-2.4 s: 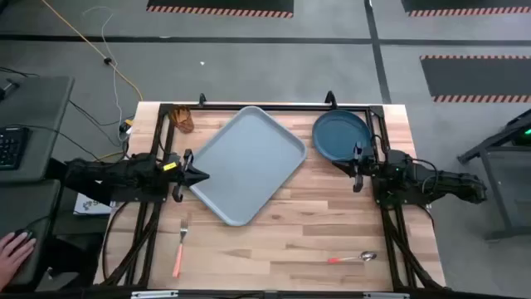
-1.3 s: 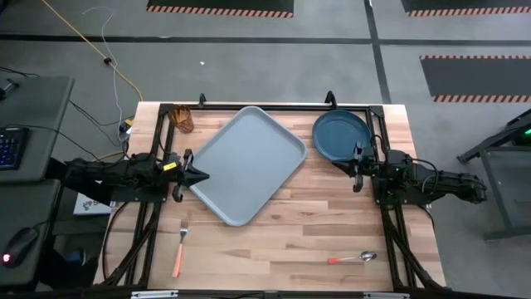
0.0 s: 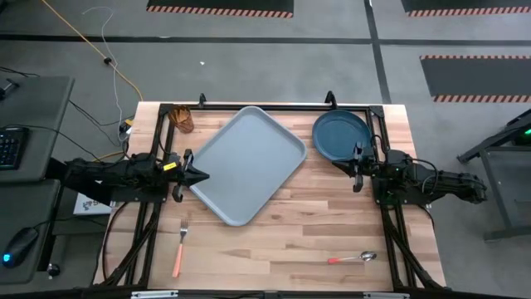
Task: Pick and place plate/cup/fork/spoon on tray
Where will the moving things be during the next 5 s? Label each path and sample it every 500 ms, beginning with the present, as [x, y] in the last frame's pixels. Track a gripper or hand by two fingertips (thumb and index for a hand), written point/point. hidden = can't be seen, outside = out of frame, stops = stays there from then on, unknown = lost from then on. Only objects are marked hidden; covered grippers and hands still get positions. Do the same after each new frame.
robot's left gripper: [209, 177]/[209, 177] [209, 177]/[209, 177] [209, 177]/[209, 177] [209, 177]/[209, 177] [209, 177]/[209, 177] [209, 177]/[209, 177] [209, 167]/[209, 167] [193, 115]/[200, 121] [185, 112]/[195, 118] [185, 116]/[195, 121] [185, 119]/[194, 124]

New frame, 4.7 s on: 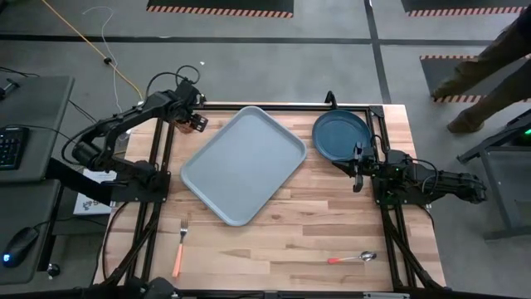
brown translucent cup: [182, 119] [182, 119] [187, 108] hidden hidden [197, 172] stops
robot's left gripper: [185, 117]/[195, 123] [187, 120]/[192, 123] [196, 111]/[196, 111] [206, 164]/[206, 164] [202, 178]/[202, 178] [204, 176]/[204, 176] [203, 176]/[205, 177] [207, 169]/[211, 177] [225, 147]/[229, 157] [242, 141]/[243, 153] [228, 138]/[230, 150]
robot's right gripper: [332, 163]/[332, 163] [332, 163]/[332, 163] [332, 163]/[332, 163] [332, 163]/[332, 163] [332, 163]/[332, 163] [332, 163]/[332, 163] [332, 163]/[332, 163] [332, 163]/[332, 163] [332, 163]/[332, 163] [332, 163]/[332, 163] [345, 157]/[345, 157]

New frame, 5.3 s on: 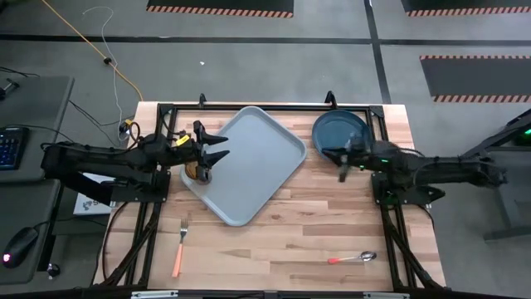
blue round plate: [342, 135] [342, 135] [329, 135] [308, 134] [287, 134] [257, 153] [248, 157] stops
robot's right gripper: [320, 151]/[321, 150] [324, 166]/[329, 159] [328, 162]/[333, 155] [330, 155]/[331, 155] [291, 156]/[291, 155] [264, 180]/[264, 180] [256, 183]/[256, 183] [257, 183]/[256, 179] [278, 186]/[276, 176] [297, 192]/[298, 182] [299, 189]/[300, 179]

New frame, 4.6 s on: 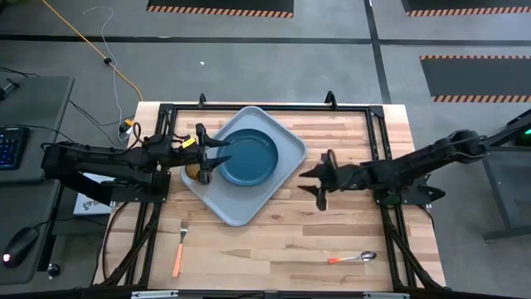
spoon with orange handle: [353, 258] [353, 258] [353, 258] [353, 258] [353, 258] [353, 258] [353, 258] hidden [310, 212] [288, 165] [283, 153]
robot's left gripper: [231, 144]/[232, 156] [230, 144]/[232, 156] [230, 144]/[232, 156] [230, 143]/[231, 155] [230, 143]/[231, 155] [230, 143]/[231, 155] [230, 143]/[231, 155] [230, 143]/[231, 155] [232, 150]/[232, 161] [253, 156]/[253, 165] [256, 147]/[259, 155]
robot's right gripper: [297, 186]/[298, 176] [303, 203]/[302, 194] [331, 238]/[333, 229] [351, 259]/[355, 249] [349, 263]/[353, 253] [353, 262]/[357, 252] [354, 259]/[356, 256] [350, 241]/[350, 241] [304, 195]/[304, 195] [282, 156]/[282, 156] [282, 150]/[282, 150]

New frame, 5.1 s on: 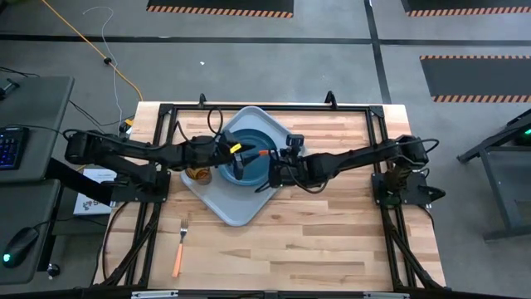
spoon with orange handle: [283, 152] [279, 149] [278, 149] [270, 145] [263, 140] [261, 136] [258, 131] [258, 127] [264, 127] [269, 129] [275, 132]
robot's left gripper: [256, 146]/[259, 154] [258, 147]/[262, 155] [260, 144]/[263, 149] [261, 144]/[261, 145] [250, 136]/[250, 136] [227, 130]/[227, 130] [239, 131]/[239, 131] [239, 131]/[239, 131] [242, 133]/[242, 133] [236, 129]/[238, 133] [233, 139]/[233, 145]
robot's right gripper: [281, 149]/[281, 149] [277, 147]/[277, 147] [278, 147]/[278, 147] [277, 151]/[277, 150] [287, 152]/[290, 144] [286, 150]/[290, 141] [273, 135]/[276, 128] [274, 129]/[278, 122] [278, 121]/[278, 121] [298, 116]/[298, 116] [287, 129]/[287, 129]

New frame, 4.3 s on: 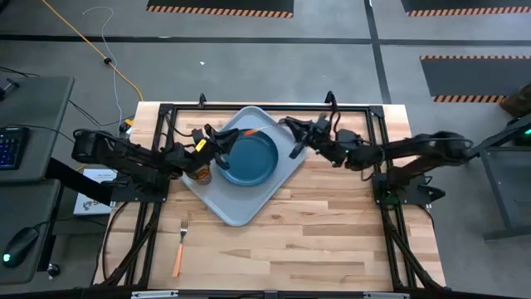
spoon with orange handle: [267, 127] [272, 131] [278, 135] [282, 138] [280, 139] [276, 136] stops
human hand: outside outside outside [303, 297]/[296, 290] [300, 295]/[292, 284] [295, 292]/[283, 275] [292, 290]/[279, 272] [291, 289]/[278, 270] [297, 289]/[286, 270] [310, 297]/[305, 288] outside
robot's left gripper: [238, 130]/[239, 132] [235, 138]/[236, 144] [233, 139]/[234, 145] [237, 149]/[237, 154] stops
robot's right gripper: [286, 118]/[286, 118] [297, 125]/[297, 125] [279, 125]/[279, 125] [275, 130]/[275, 130] [272, 131]/[272, 131] [266, 126]/[265, 123] [265, 126]/[264, 123] [262, 127]/[261, 123] [268, 123]/[267, 116] [280, 132]/[280, 132] [277, 142]/[277, 142]

